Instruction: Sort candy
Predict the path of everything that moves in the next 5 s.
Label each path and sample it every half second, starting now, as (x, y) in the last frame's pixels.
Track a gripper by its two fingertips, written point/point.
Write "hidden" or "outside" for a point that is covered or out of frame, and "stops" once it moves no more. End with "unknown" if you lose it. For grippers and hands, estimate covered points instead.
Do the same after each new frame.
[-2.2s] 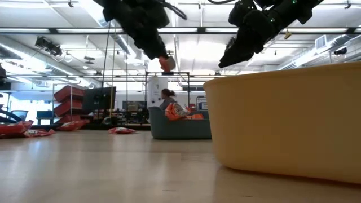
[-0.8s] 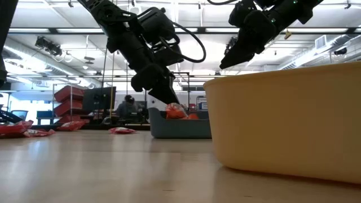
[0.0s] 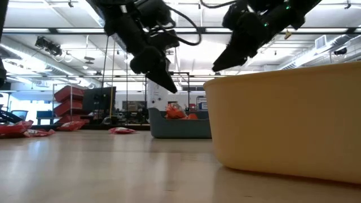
orange candy packet: hidden hidden hidden hidden hidden hidden hidden hidden (202, 96) (197, 104) (193, 111)
robot's left gripper: (176, 92)/(176, 92) (161, 61)/(161, 61) (154, 55)/(154, 55) (154, 53)/(154, 53) (154, 53)/(154, 53) (154, 53)/(154, 53) (154, 54)/(154, 53) (154, 54)/(154, 54) (155, 54)/(155, 54) (154, 55)/(154, 55) (153, 61)/(153, 61)
robot's right gripper: (214, 66)/(213, 70) (184, 86)/(184, 86) (174, 107)/(174, 107) (184, 91)/(185, 92) (291, 109)/(292, 109) (343, 136)/(345, 133) (345, 138)/(344, 138) (245, 97)/(245, 97) (195, 87)/(195, 87) (205, 87)/(207, 90) (322, 67)/(314, 80)

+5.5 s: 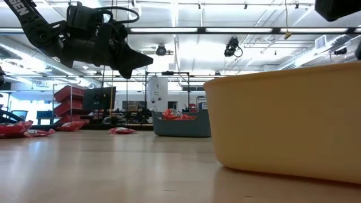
orange candy packet: hidden hidden hidden hidden hidden hidden (208, 85) (195, 108) (192, 114) stops
robot's left gripper: (153, 61)/(153, 61) (153, 62)/(153, 62) (153, 62)/(153, 62) (153, 66)/(153, 66) (153, 66)/(153, 66) (153, 66)/(153, 66) (153, 67)/(153, 67) (153, 67)/(153, 67) (154, 73)/(154, 73) (135, 70)/(135, 70) (88, 81)/(88, 81)
robot's right gripper: outside outside outside outside outside (313, 91)/(313, 91) (209, 78)/(209, 78) (201, 106)/(202, 106) (199, 80)/(203, 84) (203, 78)/(203, 78) (207, 78)/(207, 79)

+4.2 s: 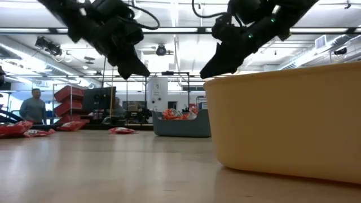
pink-red candy packet: hidden hidden hidden hidden hidden hidden hidden (6, 140) (34, 138) (41, 137) (41, 137)
robot's left gripper: (148, 75)/(148, 75) (113, 75)/(113, 75) (81, 87)/(81, 87) (56, 115)/(56, 115) outside outside outside outside outside (115, 105)/(115, 105) (150, 113)/(150, 113)
robot's right gripper: (201, 75)/(202, 77) (205, 78)/(205, 79) (208, 78)/(208, 78) (207, 77)/(207, 77) (207, 77)/(207, 77) (207, 77)/(207, 77) (207, 78)/(207, 78) (208, 80)/(208, 80) (208, 80)/(208, 80) (209, 86)/(209, 86) (221, 102)/(221, 102)

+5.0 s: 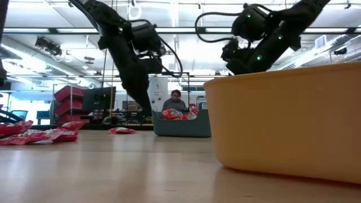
orange candy packet: (173, 115) (200, 115) (213, 116) (213, 116) hidden hidden hidden hidden hidden hidden hidden
orange candy packet: (188, 118) (204, 118) hidden hidden hidden hidden hidden hidden hidden hidden hidden
orange candy packet: (191, 114) (210, 115) hidden hidden hidden hidden hidden hidden hidden hidden hidden
gray basket: (184, 124) (212, 124) (226, 124) (226, 124) hidden hidden hidden hidden hidden (242, 123) (242, 123)
yellow basket: (288, 122) (288, 122) (288, 122) (288, 122) (288, 122) (288, 122) (288, 122) (288, 122) (277, 123) (219, 123) (195, 122)
robot's left gripper: (150, 113)/(150, 113) (188, 121)/(188, 121) (189, 95)/(189, 95) (168, 89)/(168, 89) (166, 91)/(166, 91) (167, 86)/(167, 86) (162, 59)/(162, 59) (156, 72)/(156, 72) (156, 72)/(156, 72) (156, 73)/(156, 73) (155, 97)/(155, 97)
robot's right gripper: (221, 102)/(221, 102) (236, 86)/(236, 86) (217, 91)/(217, 91) (219, 114)/(219, 114) (241, 107)/(241, 107) (243, 74)/(240, 78) (244, 69)/(229, 86) (237, 93)/(227, 110) (216, 107)/(212, 119) (199, 114)/(199, 115) (192, 79)/(198, 85)

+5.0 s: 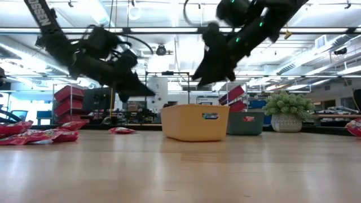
yellow basket: (195, 122) (195, 122) (195, 122) (195, 122) (195, 122) (195, 122) (195, 122) (189, 122) stops
pink-red candy packet: (122, 130) (122, 130) (122, 130) (123, 129) (134, 118) (165, 79) (186, 96) hidden hidden hidden hidden
robot's left gripper: (155, 97)/(155, 97) (130, 111)/(132, 111) (119, 118)/(127, 118) (117, 133)/(124, 135) (130, 118)/(131, 118) (165, 72)/(165, 72) (183, 97)/(183, 97) (177, 121)/(177, 121) (178, 107)/(179, 104) (150, 91)/(150, 91) (99, 109)/(99, 110)
robot's right gripper: (192, 79)/(198, 85) (200, 66)/(205, 71) (200, 77)/(204, 81) (200, 77)/(204, 80) (209, 77)/(212, 79) (222, 63)/(225, 66) (221, 70)/(224, 72) (222, 70)/(225, 73) (221, 70)/(224, 72) (224, 76)/(226, 77) (218, 80)/(220, 82)

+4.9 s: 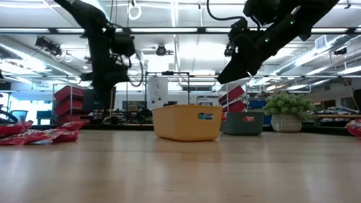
pink-red candy packet: (72, 126) (72, 126) (69, 126) (68, 126) (68, 126) (68, 126) (73, 126) (91, 127) (105, 127) stops
robot's left gripper: (105, 105)/(105, 105) (85, 110)/(88, 113) (76, 116)/(83, 121) (78, 127)/(82, 131) (84, 122)/(84, 122) (75, 115)/(75, 116) (76, 128)/(76, 128) (115, 121)/(115, 121) (111, 111)/(111, 111) (108, 111)/(108, 114) (101, 124)/(99, 129)

